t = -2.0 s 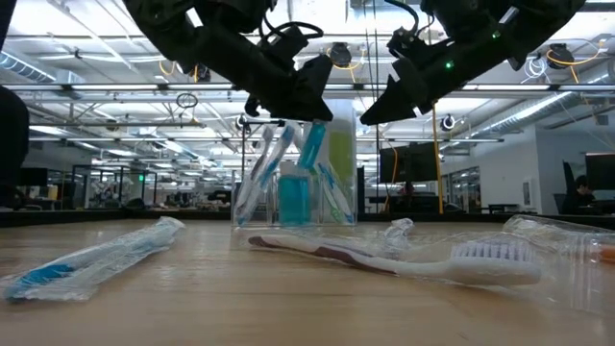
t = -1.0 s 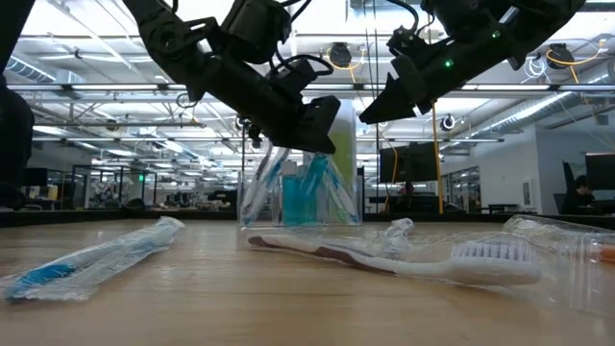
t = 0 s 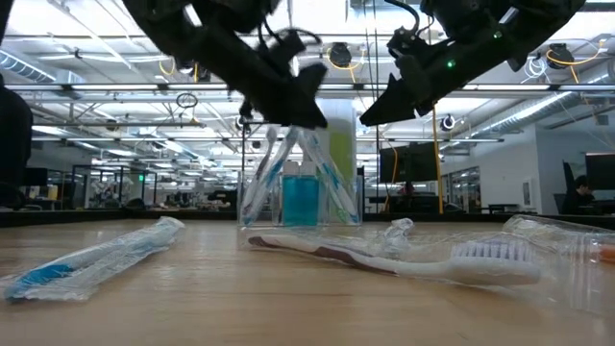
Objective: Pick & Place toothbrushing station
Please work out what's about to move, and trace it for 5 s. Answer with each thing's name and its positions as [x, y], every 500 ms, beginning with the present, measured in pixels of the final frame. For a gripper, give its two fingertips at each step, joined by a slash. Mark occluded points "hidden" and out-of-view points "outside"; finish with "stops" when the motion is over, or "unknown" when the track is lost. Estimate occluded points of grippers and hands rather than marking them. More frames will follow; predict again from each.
wrapped purple toothbrush: [392, 240] [392, 240] [392, 240] [392, 240] [389, 240] [370, 238] [363, 235] [357, 158] [330, 119] [307, 89] [305, 99]
wrapped purple toothbrush: [404, 261] [404, 261] [404, 261] [404, 261] [404, 261] [387, 260] stops
robot's left gripper: [315, 126]/[326, 124] [268, 75]/[275, 69] [248, 83]/[253, 77] [249, 81]/[255, 76] [250, 81]/[254, 76] [250, 81]/[254, 76] [249, 81]/[255, 76] [257, 75]/[263, 61] [301, 84]/[308, 62] [325, 123]/[337, 86] [327, 119]/[332, 102]
robot's right gripper: [363, 119]/[367, 121] [368, 119]/[369, 126] [417, 155]/[403, 158] [420, 207]/[392, 206] [414, 247]/[384, 237] [420, 253]/[404, 249] [415, 247]/[413, 247] [380, 160]/[379, 159] [348, 92]/[348, 90] [348, 97]/[347, 95] [347, 100]/[347, 98]

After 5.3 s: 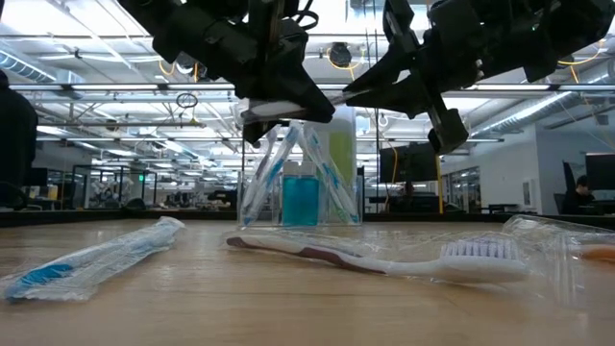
wrapped purple toothbrush: [304, 105] [305, 84] [301, 58] [286, 22] [300, 27] [313, 32] [325, 39] [329, 54] [334, 71] [342, 99] [350, 127]
robot's left gripper: [328, 115]/[329, 110] [329, 116]/[330, 114] [311, 64]/[312, 63] [308, 25]/[308, 24] [349, 10]/[349, 7] [355, 22]/[356, 21] [355, 21]/[355, 19] [354, 29]/[355, 20] [333, 90]/[341, 80] [311, 123]/[324, 112] [307, 127]/[318, 117]
robot's right gripper: [348, 102]/[346, 95] [349, 86]/[346, 76] [378, 18]/[377, 16] [375, 20]/[372, 30] outside/[360, 6] outside/[342, 2] outside outside [337, 37]/[337, 38] [343, 82]/[343, 82] [355, 117]/[355, 118]

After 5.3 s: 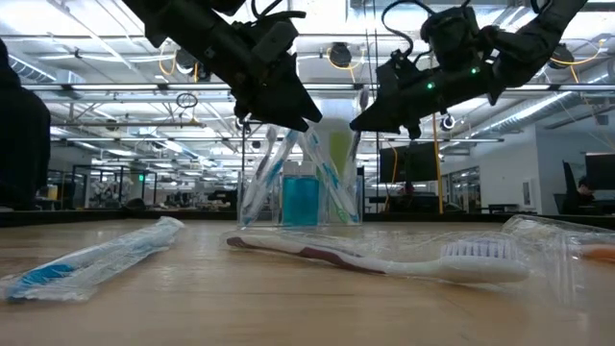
wrapped purple toothbrush: [355, 144] [353, 151] [351, 157] [350, 163] stops
wrapped blue toothbrush: [96, 259] [96, 259] [96, 259] [96, 259] [96, 259] [92, 262] [122, 221] [173, 151] [225, 82] [254, 96] [277, 144]
robot's left gripper: [307, 127]/[318, 118] [306, 129]/[318, 119] [304, 131]/[317, 119] [230, 178]/[251, 163] [159, 190]/[192, 168] [151, 254]/[191, 237] [174, 244]/[187, 239] [213, 182]/[214, 181] [241, 48]/[242, 48] [270, 65]/[270, 65] [293, 104]/[293, 104]
robot's right gripper: [354, 125]/[354, 125] [345, 142]/[347, 143] [345, 145]/[350, 148] [359, 125]/[364, 129] [367, 117]/[372, 122] [366, 114]/[370, 119] stops

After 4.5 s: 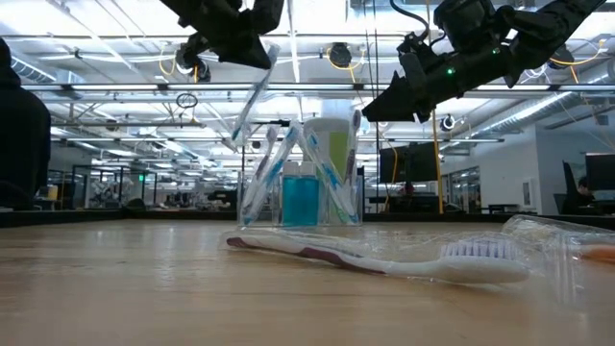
wrapped blue toothbrush: [254, 96] [277, 144] [274, 160] [272, 173] stops
robot's left gripper: [270, 65]/[270, 65] [293, 104]/[293, 104] [290, 136]/[291, 135] [286, 148]/[288, 148] [277, 157]/[279, 157] [276, 162]/[279, 162] [271, 162]/[286, 161] [260, 131]/[275, 125] [232, 99]/[244, 94] [233, 100]/[244, 97] [235, 101]/[246, 99]
robot's right gripper: [365, 110]/[369, 115] [365, 111]/[369, 116] [367, 116]/[371, 121] [368, 118]/[372, 123] [368, 118]/[372, 123] [369, 120]/[373, 125] [372, 127]/[377, 131] [375, 132]/[380, 137] [378, 124]/[377, 132] [403, 81]/[394, 98] [582, 105]/[539, 136]

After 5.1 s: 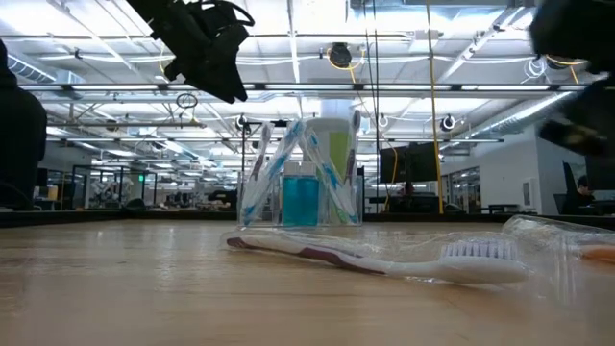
wrapped orange toothbrush: hidden hidden hidden hidden [577, 155] [428, 32] [339, 56] [337, 104] [335, 147] [338, 166] [336, 167]
robot's left gripper: [235, 101]/[246, 99] [234, 103]/[246, 99] [236, 102]/[248, 97] [234, 105]/[246, 100] [219, 90]/[229, 86] [217, 86]/[226, 85] [217, 87]/[225, 85] [214, 91]/[223, 88] stops
robot's right gripper: outside/[613, 155] outside outside outside outside outside [338, 5]/[338, 5] [325, 80]/[326, 81] [328, 119]/[328, 119] [331, 139]/[332, 139] [330, 147]/[332, 147]

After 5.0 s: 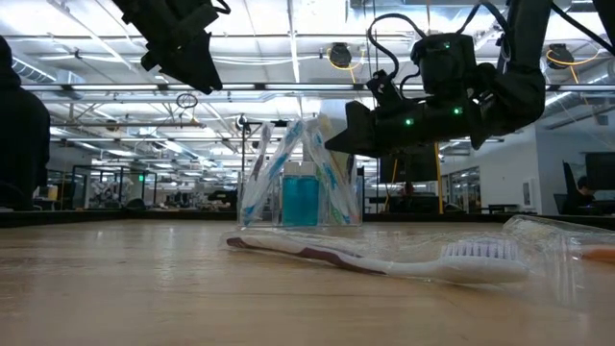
wrapped orange toothbrush: [572, 244] [572, 244] [572, 244] [572, 244] [572, 244] [549, 233] [525, 220] [442, 138] [370, 61] [365, 51] [362, 46]
robot's left gripper: [212, 93]/[222, 89] [212, 93]/[222, 89] [212, 93]/[222, 89] [212, 93]/[222, 89] [212, 93]/[222, 89] [212, 93]/[222, 89] [212, 93]/[222, 89] [216, 90]/[226, 86] [261, 57]/[265, 47] [337, 41]/[345, 27] [349, 27]/[356, 9]
robot's right gripper: [330, 147]/[331, 147] [329, 133]/[337, 136] [382, 96]/[384, 112] [549, 151]/[561, 183] [593, 240]/[608, 259] [548, 244]/[557, 258] [531, 241]/[531, 242] [386, 77]/[386, 77] [359, 31]/[359, 31] [357, 20]/[357, 20] [355, 15]/[355, 15]

